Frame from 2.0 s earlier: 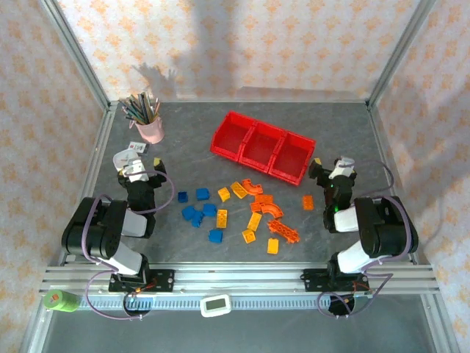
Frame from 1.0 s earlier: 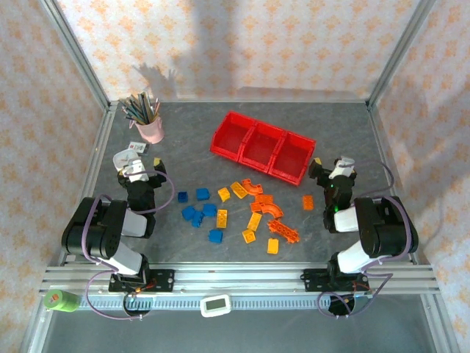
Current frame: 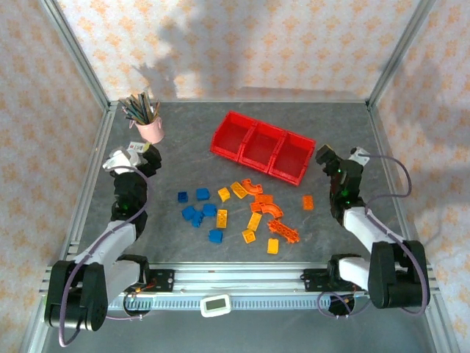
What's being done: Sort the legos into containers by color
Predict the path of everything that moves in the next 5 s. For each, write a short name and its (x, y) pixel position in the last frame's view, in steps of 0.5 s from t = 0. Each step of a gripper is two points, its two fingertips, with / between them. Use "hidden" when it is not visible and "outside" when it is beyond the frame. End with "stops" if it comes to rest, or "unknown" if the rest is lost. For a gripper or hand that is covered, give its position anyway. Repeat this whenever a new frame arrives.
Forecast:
orange rectangular brick: (308, 203) (308, 203) (308, 203) hidden hidden hidden hidden hidden hidden (235, 131) (235, 131)
robot's left gripper: (122, 156)/(145, 143) (144, 172)/(162, 158) (185, 179)/(204, 171) (196, 186)/(216, 179) (198, 184)/(217, 177) (198, 183)/(217, 176) (187, 172)/(207, 164) (178, 162)/(197, 151) (182, 161)/(201, 151) (191, 165)/(211, 158) (201, 180)/(221, 173)
robot's right gripper: (325, 149)/(345, 162) (314, 165)/(333, 180) (305, 186)/(325, 200) (293, 201)/(310, 208) (298, 200)/(308, 203) (301, 198)/(307, 200) (277, 169)/(282, 170) (243, 138)/(248, 139) (229, 128)/(243, 130) (250, 150)/(268, 152) (254, 189)/(273, 187)

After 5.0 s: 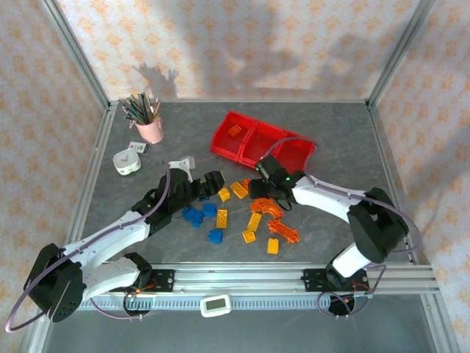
orange curved piece: (252, 188) (252, 188) hidden hidden hidden (248, 191) (246, 187) (244, 177) (238, 155) (232, 141) (228, 142)
yellow rectangular brick: (239, 190) (237, 189) (231, 187) (228, 184) (227, 183) (224, 181) stops
robot's left gripper: (201, 180)/(221, 174) (196, 179)/(216, 172) (195, 179)/(215, 172) (193, 179)/(213, 171) (193, 179)/(213, 172) (192, 179)/(213, 172) (191, 179)/(212, 171) (191, 179)/(212, 171) (177, 166)/(198, 156) (175, 162)/(196, 151) (180, 161)/(200, 152)
robot's right gripper: (253, 192)/(272, 190) (248, 195)/(266, 190) (242, 191)/(261, 185) (239, 199)/(255, 192) (238, 199)/(255, 191) (238, 191)/(253, 185) (237, 187)/(247, 183) (236, 184)/(243, 182) (228, 146)/(236, 145) (222, 128)/(233, 128) (232, 141)/(249, 140)

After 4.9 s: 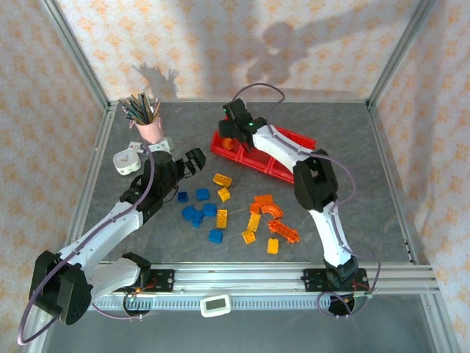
orange curved piece: (272, 210) (272, 210) (272, 210) (272, 210) hidden hidden hidden hidden (277, 210) (276, 204) (263, 178)
robot's left gripper: (177, 161)/(198, 150) (190, 170)/(211, 163) (200, 185)/(220, 179) (199, 184)/(220, 178) (199, 184)/(219, 178) (199, 184)/(219, 178) (197, 182)/(217, 174) (196, 182)/(216, 175) (196, 182)/(216, 174) (196, 183)/(216, 175) (192, 179)/(212, 172)
robot's right gripper: (223, 131)/(238, 130) (246, 169)/(266, 167) (262, 206)/(285, 205) (262, 208)/(285, 209) (265, 210)/(288, 211) (270, 207)/(294, 209) (270, 217)/(295, 217) (269, 218)/(294, 218) (273, 209)/(289, 209) (276, 207)/(285, 207) (267, 181)/(276, 181)

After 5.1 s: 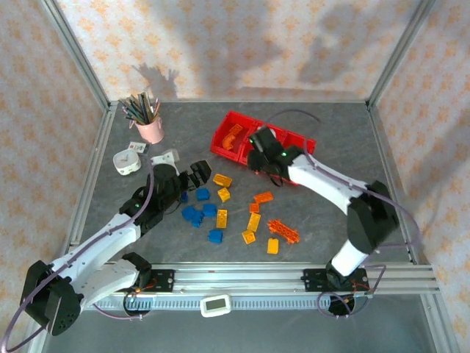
orange curved piece: (256, 167) (238, 138) hidden (239, 138) (239, 138) (239, 138) (239, 138) (239, 138) hidden hidden hidden
robot's left gripper: (184, 172)/(205, 162) (176, 167)/(196, 157) (179, 167)/(199, 158) (191, 178)/(211, 171) (194, 182)/(214, 175) (192, 183)/(212, 176) (190, 181)/(210, 174) (190, 181)/(210, 174) (188, 181)/(208, 174) (186, 181)/(206, 173) (176, 171)/(196, 161)
robot's right gripper: (252, 162)/(262, 162) (232, 129)/(244, 129) (234, 134)/(253, 134) (251, 178)/(272, 179) (250, 193)/(271, 198) (249, 194)/(270, 199) (240, 185)/(260, 188) (247, 195)/(262, 196) (250, 194)/(257, 194) (240, 183)/(247, 183) (232, 141)/(240, 142)

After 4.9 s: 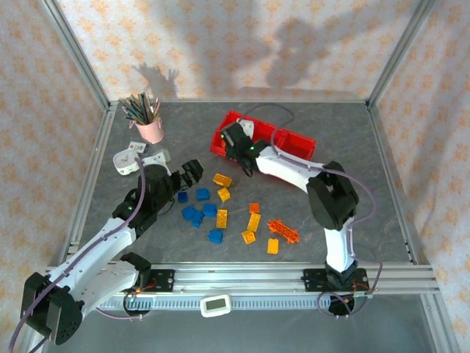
small orange square brick: (254, 208) (254, 208) (254, 208) (254, 208) hidden hidden hidden hidden hidden hidden (245, 131)
robot's left gripper: (176, 172)/(197, 162) (179, 169)/(199, 159) (180, 166)/(200, 157) (188, 179)/(208, 172) (187, 188)/(207, 180) (188, 188)/(207, 180) (188, 187)/(208, 179) (184, 180)/(204, 171) (174, 168)/(194, 158) (177, 166)/(197, 156) (189, 173)/(209, 167)
robot's right gripper: (232, 148)/(240, 149) (225, 128)/(235, 129) (229, 140)/(245, 140) (240, 176)/(259, 175) (239, 204)/(259, 203) (247, 209)/(261, 208) (250, 209)/(258, 208) (244, 179)/(252, 179) (235, 139)/(242, 139) (228, 129)/(243, 129) (255, 154)/(273, 155)

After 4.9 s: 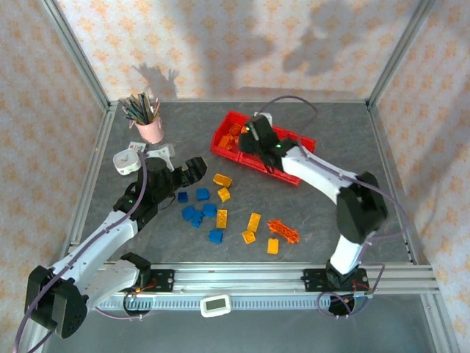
long orange piece: (283, 231) (283, 231) (283, 231) (283, 231) (286, 228) (289, 226) (289, 226) (284, 230) (281, 229) (275, 216) (245, 154)
robot's left gripper: (182, 168)/(202, 160) (203, 186)/(222, 180) (207, 189)/(226, 184) (208, 191)/(227, 185) (207, 190)/(226, 184) (206, 189)/(226, 184) (203, 187)/(222, 181) (202, 187)/(222, 181) (202, 187)/(222, 181) (201, 186)/(221, 180) (184, 167)/(204, 159)
robot's right gripper: (244, 142)/(261, 142) (275, 186)/(294, 189) (276, 221)/(297, 224) (280, 234)/(304, 238) (279, 232)/(304, 237) (283, 219)/(307, 225) (274, 216)/(296, 219) (270, 232)/(288, 232) (275, 227)/(287, 227) (274, 218)/(282, 218) (244, 156)/(252, 157)

